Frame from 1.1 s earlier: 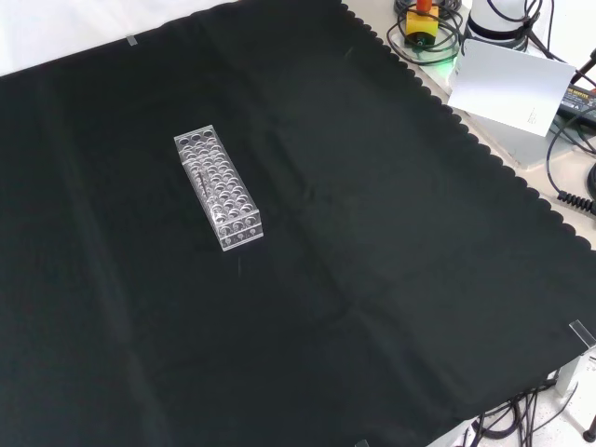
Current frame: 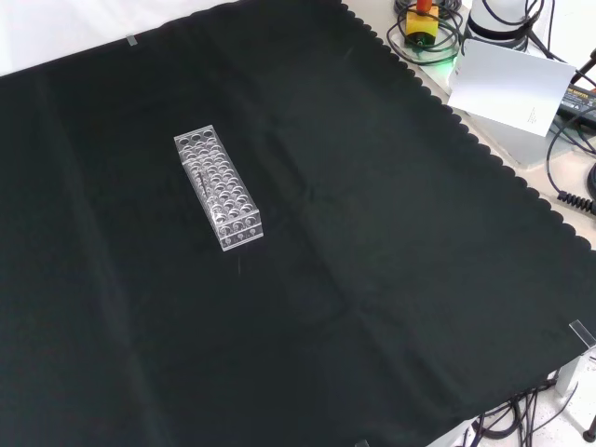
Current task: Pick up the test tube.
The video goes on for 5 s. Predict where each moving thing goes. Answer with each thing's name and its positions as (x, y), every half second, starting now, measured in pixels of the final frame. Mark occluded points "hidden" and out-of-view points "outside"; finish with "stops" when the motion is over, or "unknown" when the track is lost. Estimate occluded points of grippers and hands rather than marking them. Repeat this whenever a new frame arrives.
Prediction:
robot's hand: outside outside (215, 21) (191, 70) (180, 106) (186, 140) (189, 158) (195, 169) (210, 175) (214, 182) (215, 183)

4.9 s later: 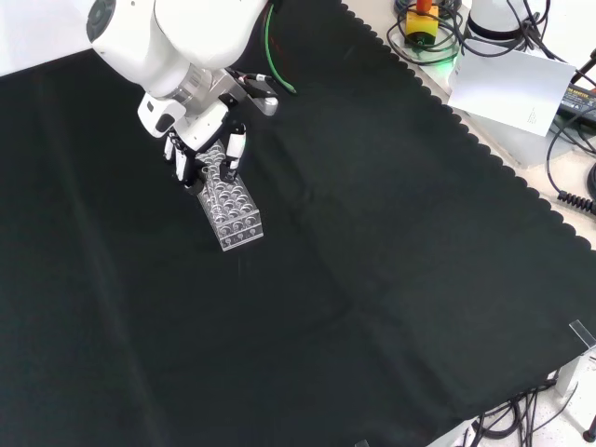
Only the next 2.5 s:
clear glass test tube: (210, 195) (214, 197) (215, 199) (213, 198) (209, 190) (204, 174)
robot's hand: (215, 182) (217, 185) (216, 186) (210, 193) (209, 184) (209, 155)

